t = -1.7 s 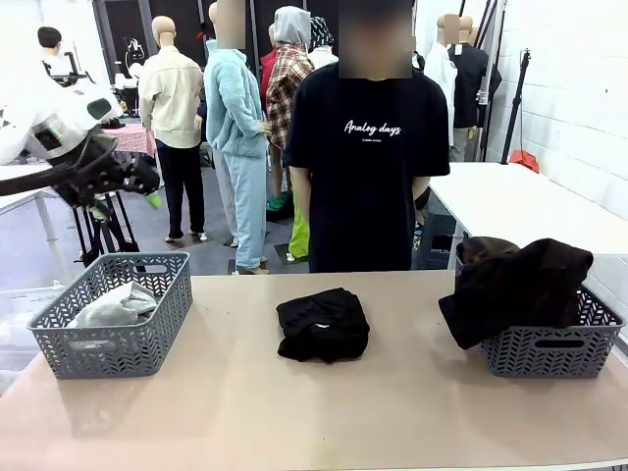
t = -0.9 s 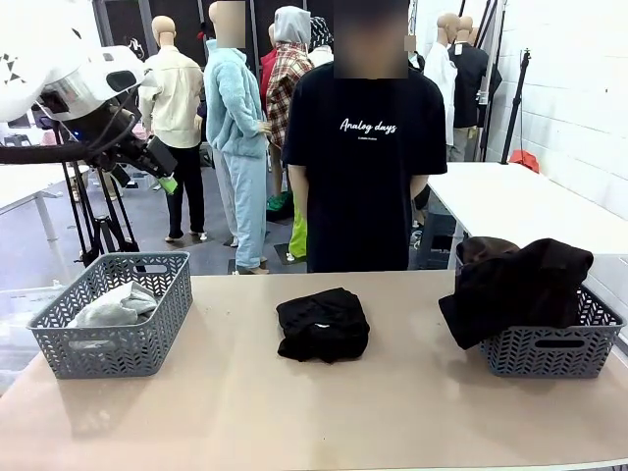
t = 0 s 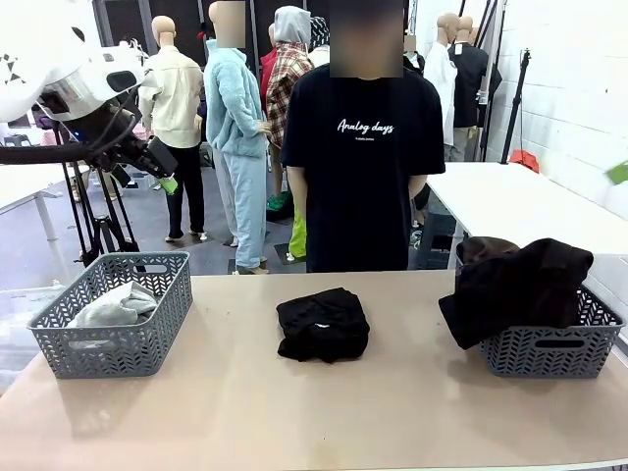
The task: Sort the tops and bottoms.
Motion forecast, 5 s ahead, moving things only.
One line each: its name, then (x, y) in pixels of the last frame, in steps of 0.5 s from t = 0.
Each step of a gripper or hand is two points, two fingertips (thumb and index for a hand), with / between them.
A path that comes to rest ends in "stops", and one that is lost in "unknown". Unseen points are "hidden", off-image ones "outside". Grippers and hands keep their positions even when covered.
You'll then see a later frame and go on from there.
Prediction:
robot's right gripper: outside/(611, 177) (488, 202)/(484, 217) (466, 211)/(462, 226) (431, 228)/(428, 250) (373, 245)/(369, 269) (351, 256)/(346, 279) (346, 256)/(341, 279) (317, 265)/(305, 290) (319, 276)/(304, 300) (320, 291)/(301, 313) (326, 304)/(306, 325)

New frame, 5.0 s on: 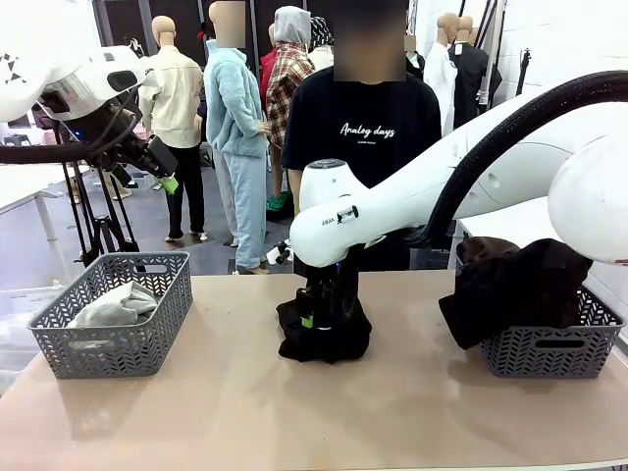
black garment: (324, 327) (325, 328) (326, 329) (327, 330) (328, 329) (325, 323) (319, 306) (318, 312) (321, 259) (322, 231) (322, 223)
robot's right gripper: (326, 304)/(306, 325) (332, 313)/(311, 334) (331, 317)/(312, 336) (325, 327)/(316, 335) (323, 330)/(321, 332) (322, 302)/(319, 304) (323, 257)/(321, 260) (325, 267)/(323, 269) (329, 178)/(327, 182) (323, 153)/(320, 157) (327, 134)/(324, 138)

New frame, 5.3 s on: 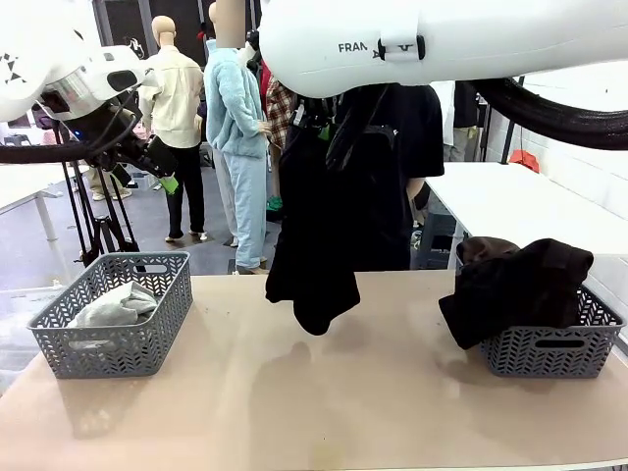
black garment: (322, 218) (321, 219) (321, 220) (321, 220) (321, 220) (321, 220) (323, 216) (327, 206) (332, 196) (432, 161) (445, 153)
hand on the right: outside outside outside (457, 235)/(468, 235) (494, 210)/(504, 217) (530, 182)/(538, 200) (526, 179)/(533, 198) (523, 177)/(529, 197) (519, 175)/(525, 195) (517, 173)/(522, 193) (515, 172)/(520, 193)
robot's right gripper: (328, 132)/(325, 136) (328, 133)/(325, 137) (328, 133)/(325, 137) (328, 133)/(325, 137) (328, 133)/(325, 137) (328, 133)/(325, 137) (328, 133)/(325, 137) (328, 133)/(325, 137) (334, 124)/(331, 128) (436, 33)/(431, 38) (453, 32)/(448, 37)

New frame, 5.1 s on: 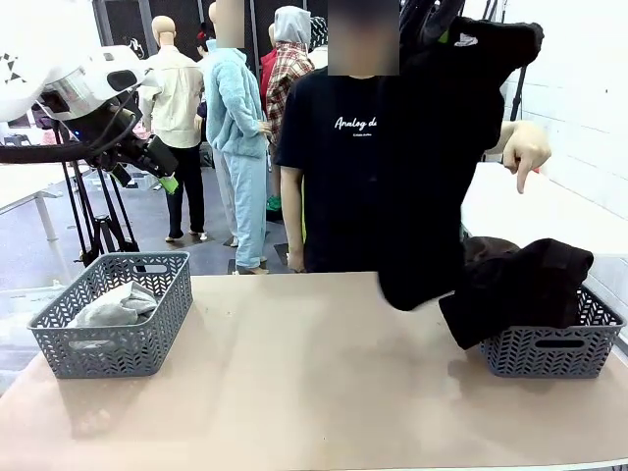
black garment: (443, 153) (443, 153) (520, 156) (557, 169) (543, 185) (545, 186) (545, 226) (542, 266) (534, 276) stops
hand on the right: (514, 172)/(520, 192) (515, 174)/(522, 194) (486, 175)/(490, 184) (428, 209)/(436, 213) (413, 266)/(418, 269) outside outside outside outside outside outside
robot's right gripper: (449, 33)/(444, 38) (451, 33)/(446, 39) (564, 24)/(557, 29) (598, 68)/(591, 70) (587, 83)/(580, 85) (589, 96)/(582, 96) (584, 164)/(578, 163) (560, 247)/(555, 246) (539, 258)/(534, 257) (529, 268)/(524, 267) (545, 245)/(516, 242)

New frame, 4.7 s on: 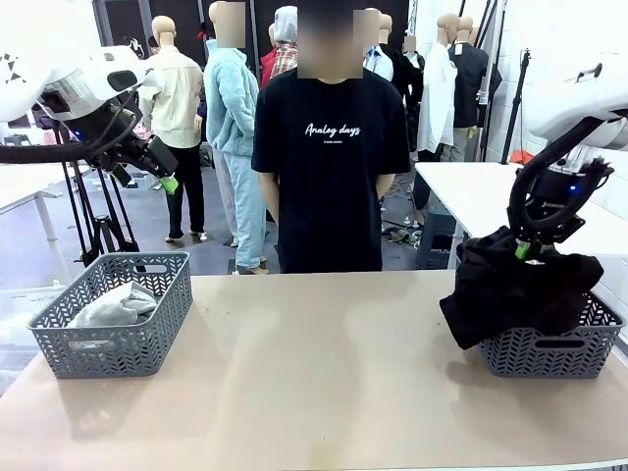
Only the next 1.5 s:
robot's right gripper: (534, 260)/(521, 258) (556, 235)/(519, 232) (564, 229)/(517, 226) (564, 229)/(517, 226)

